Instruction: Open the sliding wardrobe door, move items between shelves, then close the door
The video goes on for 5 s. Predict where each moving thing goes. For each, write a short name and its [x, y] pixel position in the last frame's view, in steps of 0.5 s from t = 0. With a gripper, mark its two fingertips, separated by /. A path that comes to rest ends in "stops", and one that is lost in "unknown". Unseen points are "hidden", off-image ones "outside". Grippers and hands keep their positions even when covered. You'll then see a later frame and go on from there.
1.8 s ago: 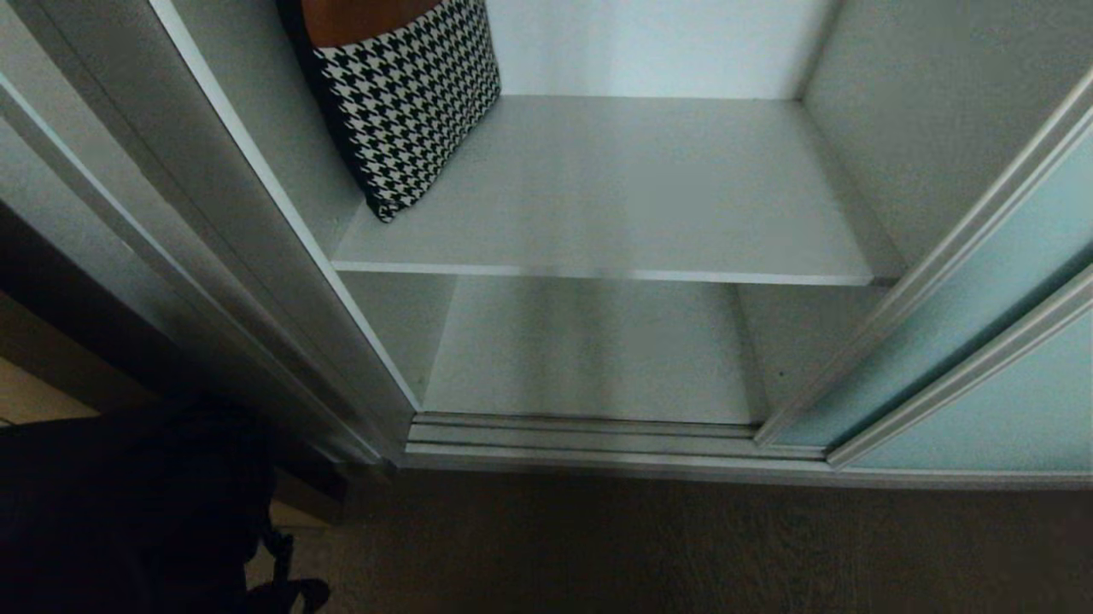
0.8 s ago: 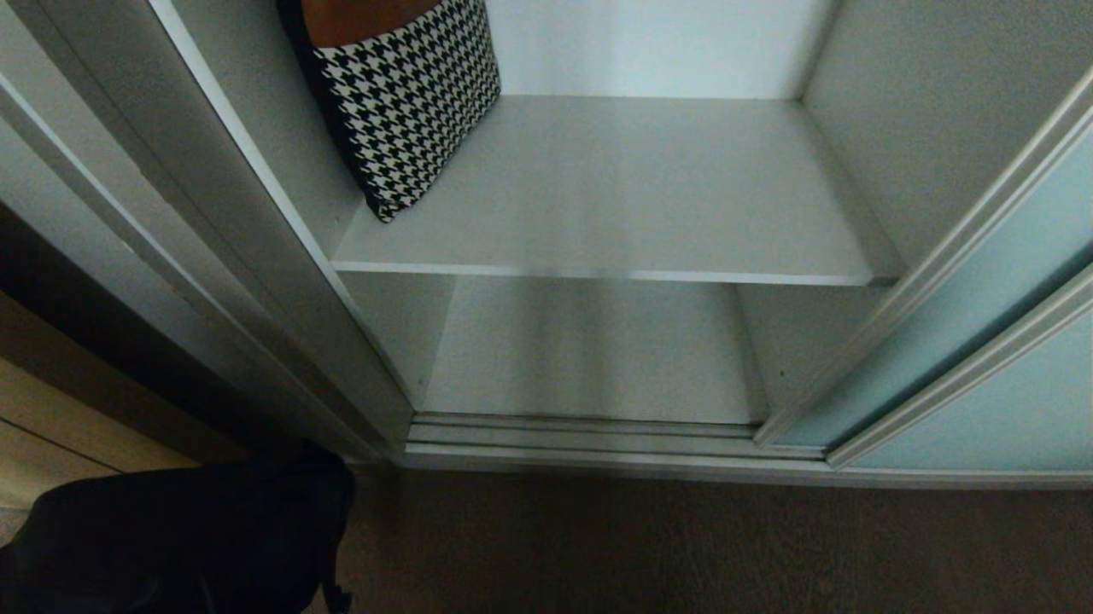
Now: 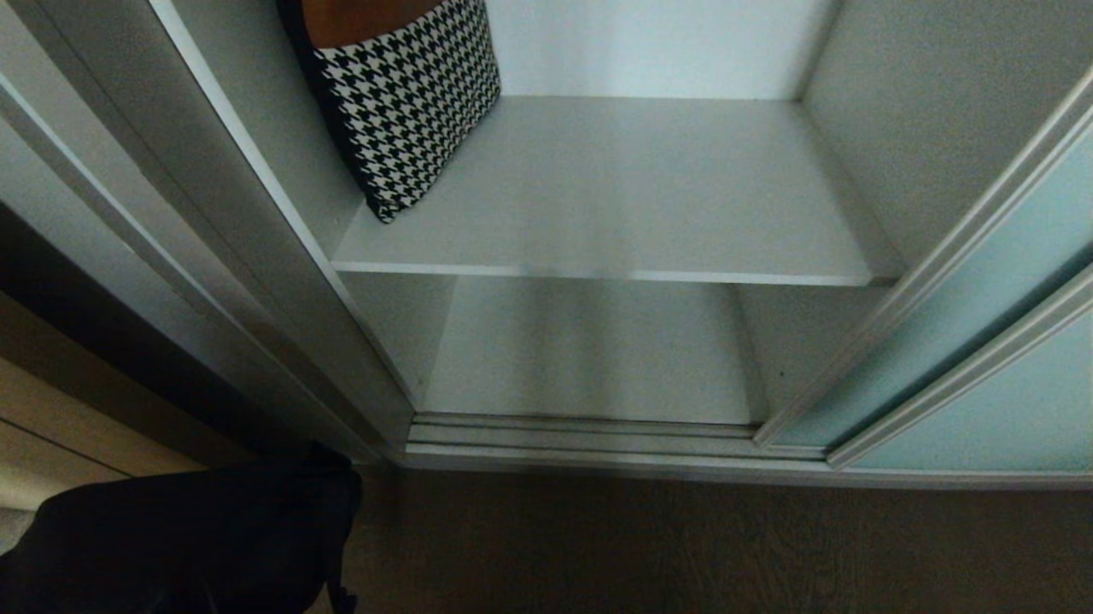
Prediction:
black backpack: [184, 551] [192, 555] [200, 559] [207, 558] [213, 556] [220, 554] [234, 549] [248, 544] [274, 537] [333, 514] [388, 467]
robot's left gripper: outside outside outside outside outside outside outside outside [157, 598]/[162, 600] [257, 537]/[261, 539] [351, 411]/[355, 412]

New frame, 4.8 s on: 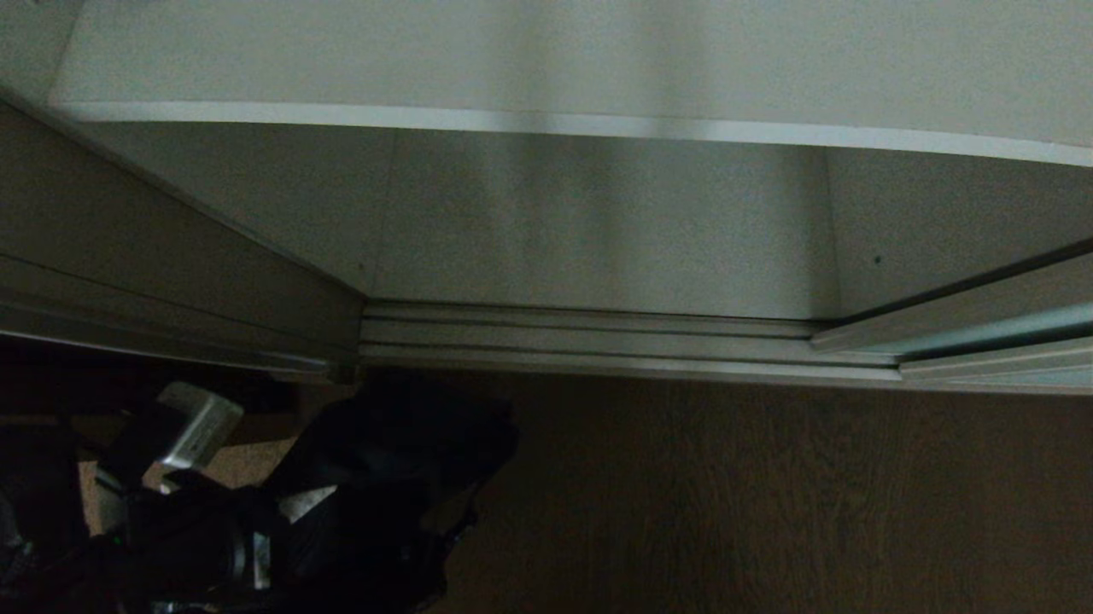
black backpack: [376, 491] [405, 430] [435, 368] [445, 303] [446, 245] [438, 210] [424, 178] [415, 167] stops
robot's left gripper: [322, 467]/[325, 468] [371, 345]/[374, 346] [409, 314]/[412, 314] [408, 235]/[411, 235] [386, 149]/[389, 148] [369, 116]/[372, 115] [340, 54]/[344, 53] [359, 89]/[363, 88] [417, 169]/[420, 168] [430, 172]/[439, 170] [408, 161]/[457, 146]

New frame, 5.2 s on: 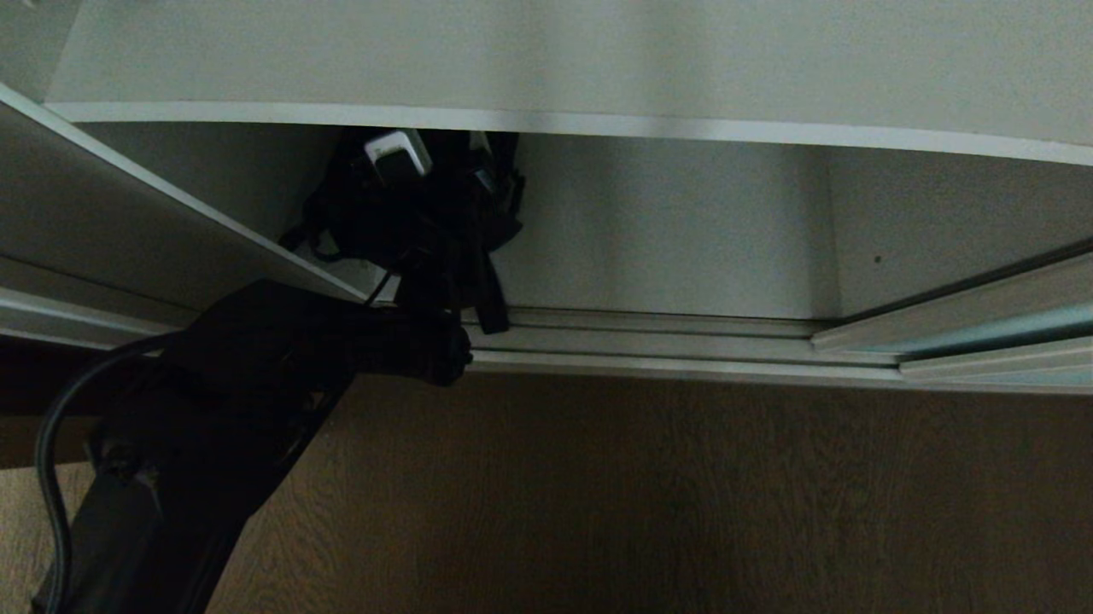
robot's left gripper: [408, 147]/[467, 126] [444, 140]/[524, 121] [477, 192]/[561, 183] [510, 236]/[555, 236] [492, 252]/[493, 252] [368, 286]/[370, 287] [197, 310]/[199, 310] outside outside outside outside

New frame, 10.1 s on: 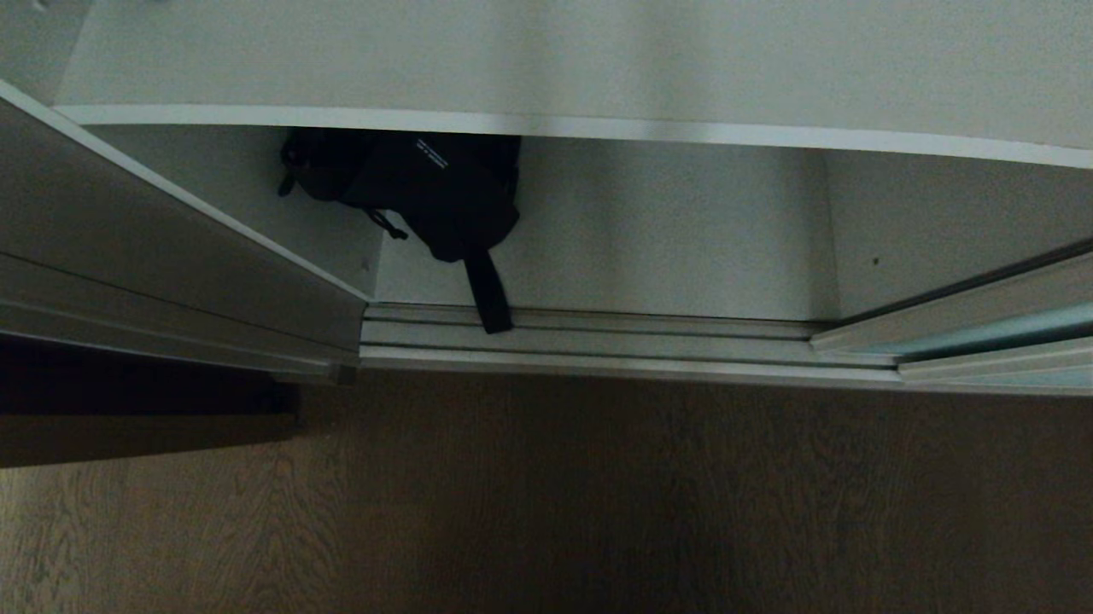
black backpack: [415, 167] [415, 167] [415, 167] [415, 167] [415, 167] [415, 167] [415, 167] [415, 167] [410, 159] [399, 142] [402, 148]

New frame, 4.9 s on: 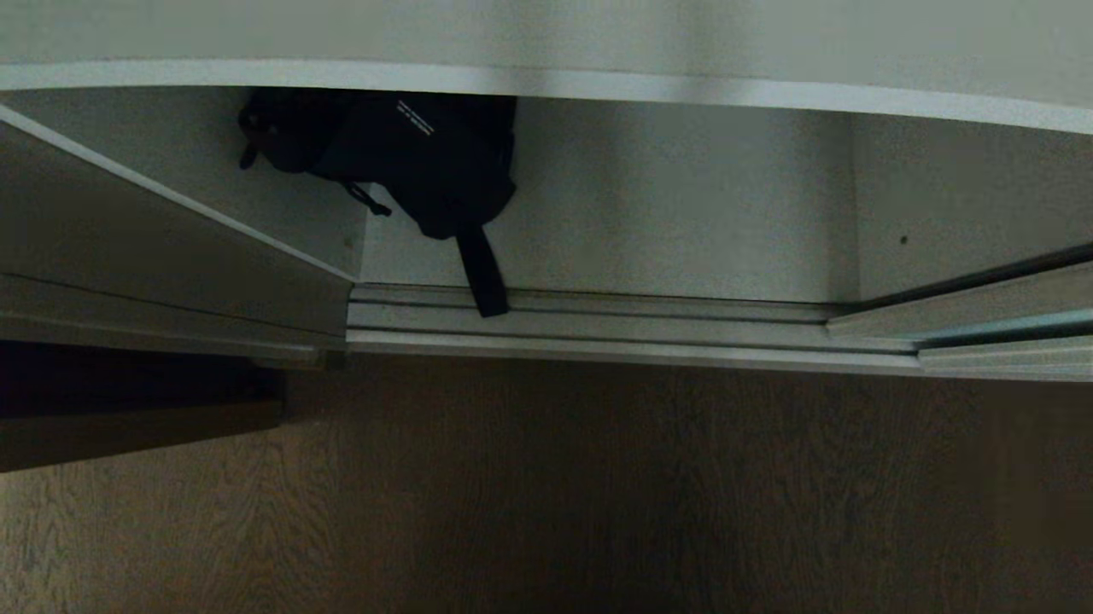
black backpack: [396, 136] [419, 178] [440, 217] [454, 250] [465, 281] [471, 302] [474, 311] stops

